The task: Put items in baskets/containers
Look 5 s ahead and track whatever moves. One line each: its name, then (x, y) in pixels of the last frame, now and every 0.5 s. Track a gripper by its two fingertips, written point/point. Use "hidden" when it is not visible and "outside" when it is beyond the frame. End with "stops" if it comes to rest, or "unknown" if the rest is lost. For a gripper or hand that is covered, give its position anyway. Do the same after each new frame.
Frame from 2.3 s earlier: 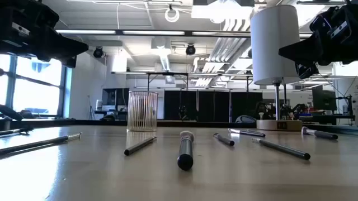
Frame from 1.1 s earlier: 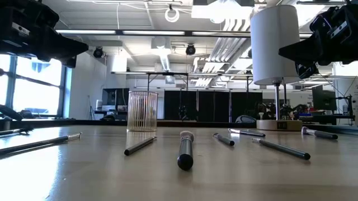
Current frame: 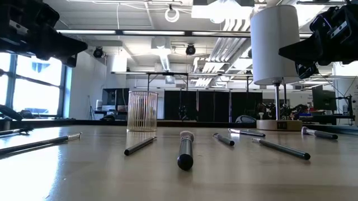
black makeup brush with dark bristles: (13, 132) (13, 132) (13, 132) (13, 132) (12, 131) (19, 125) (78, 95) (144, 56) (148, 82) (147, 104) (144, 107)
robot's left gripper: (86, 44)/(86, 44) (115, 60)/(115, 60) (70, 95)/(70, 95) (25, 115)/(36, 116) (13, 132)/(28, 133) (24, 136)/(26, 136) (110, 81)/(111, 80) (161, 34)/(161, 33) (155, 60)/(155, 60) (154, 60)/(159, 55) (145, 17)/(153, 7)

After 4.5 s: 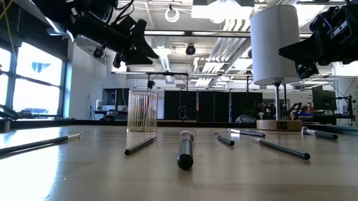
long thin black makeup brush: (39, 143) (39, 143) (39, 143) (39, 143) (39, 143) (39, 143) (100, 118) (137, 71) (148, 65) (149, 82) (145, 98)
robot's left gripper: (154, 60)/(159, 55) (145, 17)/(153, 7) (90, 72)/(103, 70) (85, 111)/(97, 112) (74, 137)/(88, 137) (82, 140)/(85, 140) (126, 109)/(126, 109) (162, 47)/(162, 47) (156, 44)/(156, 44) (157, 62)/(157, 62) (159, 61)/(162, 59)

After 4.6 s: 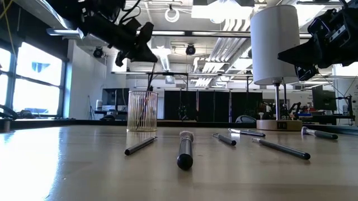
long thin black makeup brush: (149, 87) (144, 101) (142, 110) stops
thick black powder brush: (319, 133) (319, 133) (319, 133) (319, 133) (319, 133) (319, 133) (317, 133) (274, 99) (194, 56) (142, 74) (140, 105)
robot's left gripper: (157, 60)/(157, 60) (162, 57)/(164, 54) (168, 12)/(170, 9) (127, 41)/(128, 41) (84, 69)/(84, 69) (76, 42)/(76, 42) (76, 39)/(76, 39) (80, 39)/(80, 39) (83, 38)/(83, 38) (81, 36)/(81, 36) (79, 36)/(79, 36)
robot's right gripper: (279, 55)/(278, 56) (279, 55)/(279, 55) (279, 55)/(278, 55) (277, 44)/(277, 44) (275, 62)/(275, 62) (300, 111)/(308, 110) (306, 137)/(314, 138) (247, 98)/(247, 98) (183, 27)/(183, 27) (137, 52)/(138, 52) (143, 64)/(146, 66)

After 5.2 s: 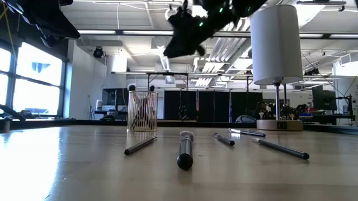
slim black detail brush: (255, 132) (255, 132) (255, 132) (255, 132) (255, 132) (250, 126) (222, 98) (167, 65) (140, 88) (141, 107) (142, 109)
robot's right gripper: (164, 53)/(167, 55) (232, 71)/(236, 71) (246, 120)/(252, 121) (243, 125)/(249, 126) (244, 134)/(249, 134) (246, 136)/(246, 136) (219, 98)/(219, 98) (160, 38)/(160, 38) (136, 62)/(136, 63) (167, 57)/(171, 60) (222, 90)/(228, 91)

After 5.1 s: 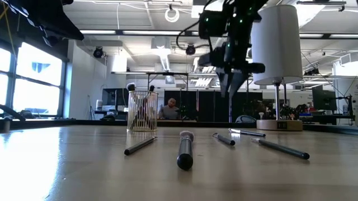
black brush with long silver ferrule: (247, 133) (247, 133) (248, 133) (215, 104) (148, 69) (145, 92) (143, 109) stops
thin black eyeliner brush: (140, 146) (140, 146) (140, 146) (140, 146) (140, 146) (140, 146) (140, 146) (140, 146) (140, 146) (142, 143) (151, 128)
robot's left gripper: (84, 38)/(84, 38) (84, 38)/(84, 38) (84, 38)/(84, 38) (84, 38)/(84, 38) (84, 37)/(84, 37) (87, 35)/(87, 33) (124, 46)/(126, 40) (152, 79)/(161, 76) (151, 129)/(163, 128) (150, 138)/(162, 138) (153, 147)/(154, 147)
robot's right gripper: (224, 98)/(230, 99) (228, 125)/(235, 125) (230, 135)/(232, 135) (197, 92)/(197, 92) (147, 46)/(147, 46) (143, 67)/(146, 69) (211, 70)/(214, 72) (290, 85)/(290, 89) (303, 86)/(302, 90) stops

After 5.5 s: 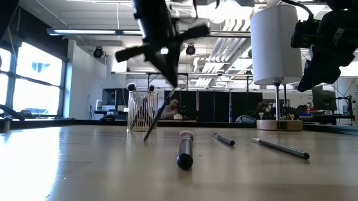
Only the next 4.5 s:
thin black eyeliner brush: (159, 114) (172, 127) hidden hidden hidden hidden hidden hidden hidden hidden
black and silver eyeshadow brush: (224, 139) (224, 139) (224, 139) (224, 139) (224, 139) (224, 139) (233, 125) (164, 62) (143, 82) (144, 97)
robot's left gripper: (173, 89)/(173, 89) (154, 42)/(154, 42) (147, 43)/(147, 43) (110, 65)/(110, 65) (93, 81)/(93, 81) (92, 80)/(92, 80) (91, 80)/(91, 80) (97, 78)/(97, 78) (97, 78)/(97, 78) (102, 76)/(102, 76)
robot's right gripper: (302, 86)/(300, 90) (288, 77)/(288, 81) (268, 66)/(268, 71) (219, 80)/(223, 83) (211, 123)/(217, 123) (212, 136)/(218, 136) (211, 119)/(211, 119) (157, 40)/(157, 40) (136, 58)/(136, 58) (138, 72)/(140, 73)

